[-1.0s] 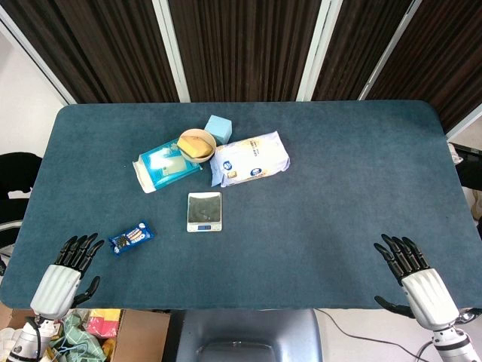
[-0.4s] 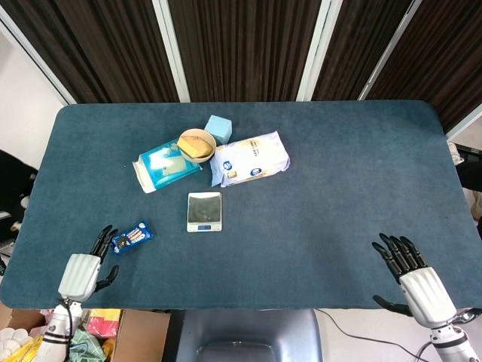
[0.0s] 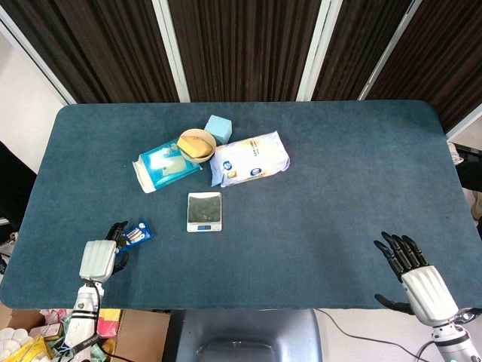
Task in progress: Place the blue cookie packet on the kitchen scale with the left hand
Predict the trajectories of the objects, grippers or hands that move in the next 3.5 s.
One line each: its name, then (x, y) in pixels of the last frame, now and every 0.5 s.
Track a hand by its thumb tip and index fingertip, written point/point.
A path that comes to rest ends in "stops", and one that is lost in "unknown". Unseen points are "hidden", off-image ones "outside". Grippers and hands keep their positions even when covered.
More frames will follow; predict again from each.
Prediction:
blue cookie packet: (131, 238) (133, 235) (156, 214) (193, 206) (204, 204) stops
left robot hand: (127, 253)/(127, 222) (129, 247)/(127, 232) (152, 226)/(150, 211) (185, 218)/(186, 201) (197, 215)/(200, 193) (199, 216)/(200, 186) (142, 245)/(146, 212) (102, 275)/(105, 240)
right robot hand: (375, 296)/(374, 241) (376, 296)/(376, 241) (375, 296)/(374, 241) (380, 293)/(380, 238) (380, 292)/(381, 237) (380, 292)/(381, 237) (374, 297)/(372, 242) (369, 299)/(364, 246)

